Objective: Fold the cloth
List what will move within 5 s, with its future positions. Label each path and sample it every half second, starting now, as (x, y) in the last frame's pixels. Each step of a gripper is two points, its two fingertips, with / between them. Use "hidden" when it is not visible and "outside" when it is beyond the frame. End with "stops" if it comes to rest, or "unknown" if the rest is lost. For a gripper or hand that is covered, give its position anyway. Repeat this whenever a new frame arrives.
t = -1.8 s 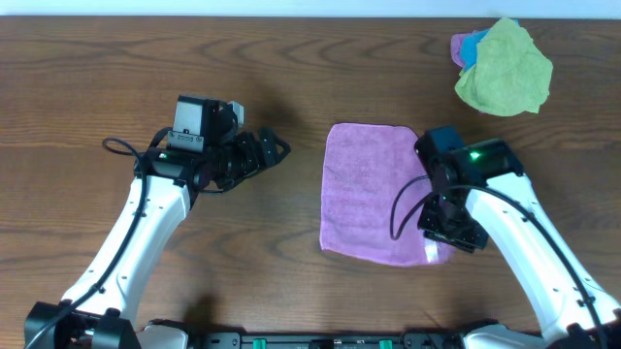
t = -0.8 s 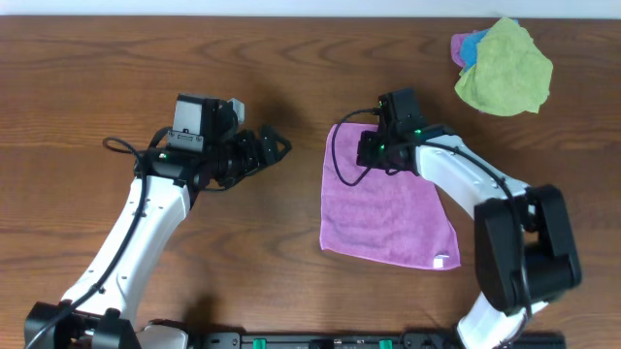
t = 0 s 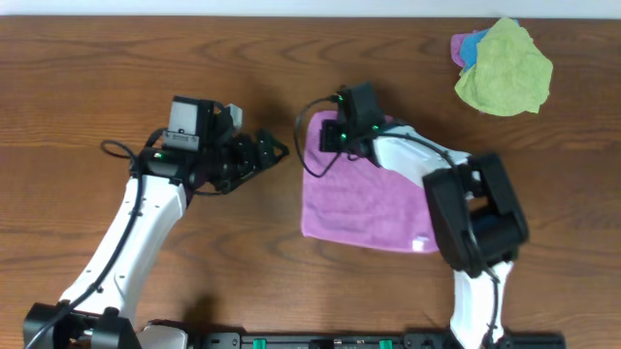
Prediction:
purple cloth: (365, 183) (346, 167) (327, 151) (323, 147) (318, 152) (305, 160) (294, 164) (293, 164) stops
robot's left gripper: (255, 170)/(286, 151) (244, 169)/(275, 150) (256, 164)/(288, 148) (299, 159)/(304, 155) (286, 178)/(287, 178) (269, 188)/(270, 187) (258, 189)/(259, 188) (258, 189)/(259, 188) (258, 189)/(259, 188) (255, 190)/(255, 189) (227, 192)/(260, 171)
robot's right gripper: (321, 135)/(321, 135) (266, 111)/(276, 110) (328, 90)/(346, 92) (355, 88)/(374, 89) (356, 91)/(374, 91) (355, 99)/(370, 99) (331, 113)/(354, 109) (330, 122)/(352, 114) (342, 118)/(348, 116) (347, 121)/(370, 115) (349, 115)/(377, 109)

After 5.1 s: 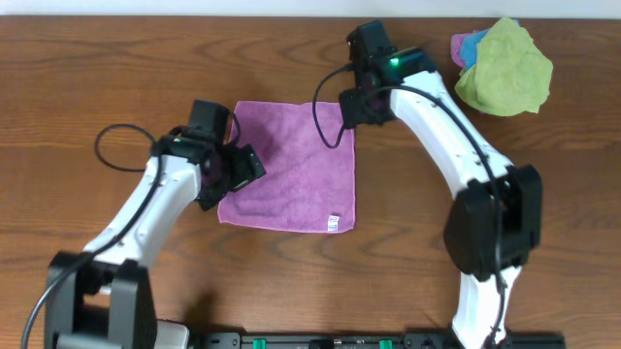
purple cloth: (289, 167) (289, 167) (289, 167) (289, 167) (289, 167) (289, 167) (289, 167) (289, 167) (291, 167) (293, 173) (298, 188)
robot's left gripper: (221, 194)/(258, 172) (185, 205)/(223, 179) (194, 237)/(229, 209) (206, 250)/(230, 214) (207, 235)/(228, 199) (217, 222)/(235, 190) (228, 209)/(231, 203) (231, 206)/(231, 205) (232, 206)/(233, 205) (240, 221)/(241, 220) (242, 236)/(242, 236)
robot's right gripper: (348, 120)/(377, 115) (380, 168)/(407, 164) (364, 216)/(393, 215) (355, 219)/(380, 222) (353, 218)/(375, 226) (349, 214)/(370, 223) (342, 215)/(363, 226) (342, 211)/(362, 222) (342, 209)/(354, 216) (352, 216)/(352, 216) (367, 230)/(367, 230)

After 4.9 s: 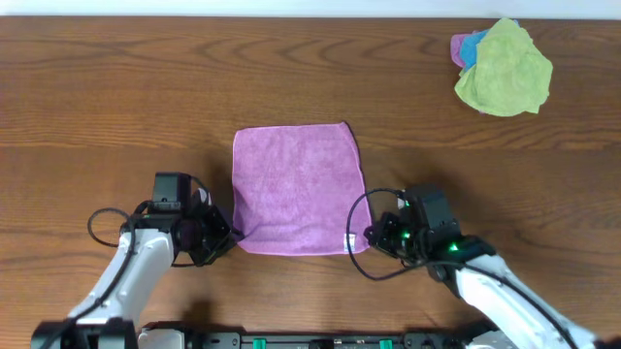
purple cloth: (298, 190) (301, 180) (298, 165) (296, 156) (296, 154) stops
robot's left gripper: (241, 236)/(242, 236) (240, 215)/(240, 214) (234, 181)/(234, 180) (231, 146)/(231, 145) (233, 136)/(233, 135) (234, 137)/(235, 137) (227, 141)/(237, 127) (229, 129)/(230, 127) (245, 144)/(246, 143) (241, 159)/(242, 158) (240, 160)/(241, 159)
robot's right gripper: (366, 233)/(366, 233) (370, 208)/(370, 208) (366, 177)/(366, 177) (360, 140)/(360, 140) (358, 135)/(358, 135) (359, 131)/(359, 131) (354, 127)/(372, 132) (359, 126)/(382, 133) (353, 150)/(382, 165) (341, 160)/(369, 175) (337, 153)/(355, 164)

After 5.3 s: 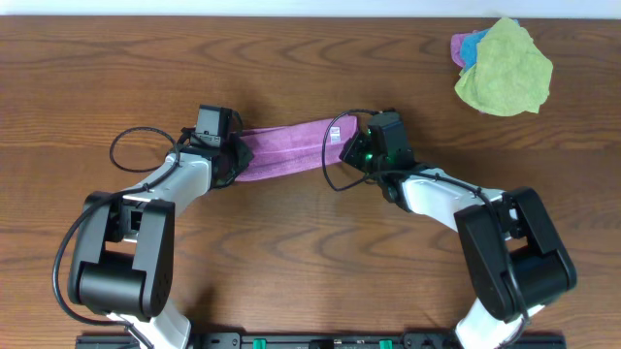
purple cloth: (293, 149) (287, 151) (279, 147) (269, 145) (262, 145) (258, 147) (256, 150) stops
robot's left gripper: (240, 160)/(241, 159) (240, 160)/(240, 160) (240, 161)/(240, 160) (240, 161)/(241, 161) (241, 160)/(241, 160) (218, 152)/(219, 151) (171, 148)/(173, 146) (157, 157)/(174, 142) (147, 189)/(178, 151) (198, 220)/(211, 184) (220, 200)/(229, 167)
robot's right gripper: (347, 144)/(347, 144) (315, 142)/(315, 142) (289, 147)/(289, 147) (269, 139)/(269, 139) (260, 147)/(260, 147) (257, 151)/(257, 151) (235, 161)/(235, 161) (207, 183)/(241, 171) (247, 154)/(284, 142) (310, 159)/(349, 140) (311, 159)/(350, 139)

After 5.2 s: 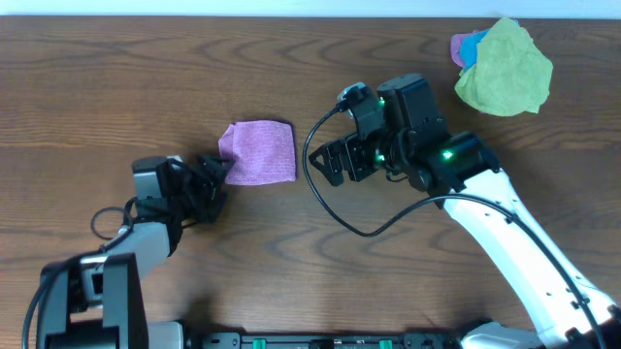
purple cloth: (257, 153) (259, 152) (243, 123) (193, 57) (181, 48) (176, 60) (167, 79) (161, 88) (158, 91) stops
robot's left gripper: (226, 191)/(234, 159) (241, 175)/(244, 165) (226, 138)/(226, 138) (170, 47)/(170, 46) (171, 37)/(171, 37) (154, 70)/(154, 69) (147, 94)/(147, 93) (135, 116)/(142, 98) (133, 135)/(151, 100) (100, 134)/(134, 100) (135, 229)/(177, 205)
robot's right gripper: (311, 159)/(350, 139) (309, 159)/(348, 139) (315, 162)/(355, 143) (318, 166)/(359, 148) (318, 166)/(359, 148) (318, 163)/(360, 148) (316, 162)/(358, 147) (316, 162)/(357, 147) (332, 161)/(375, 143) (415, 200)/(466, 187) (422, 227)/(475, 213)

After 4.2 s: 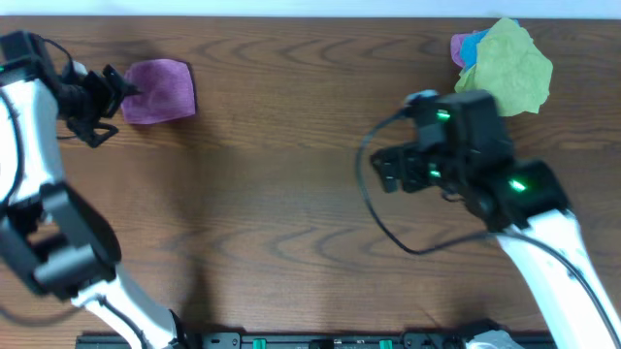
robot's left gripper: (117, 127)/(141, 91) (106, 164)/(145, 134) (141, 235)/(185, 216) (172, 231)/(212, 216) (154, 201)/(205, 205) (173, 231)/(221, 246) (155, 247)/(205, 250) (153, 252)/(201, 248) stops
robot's right gripper: (372, 160)/(417, 146) (420, 223)/(472, 210) (422, 227)/(475, 213) (422, 227)/(475, 213) (422, 227)/(475, 213) (422, 227)/(475, 213) (422, 227)/(475, 213) (422, 227)/(475, 213) (422, 227)/(475, 214) (426, 238)/(478, 225) (428, 245)/(477, 235)

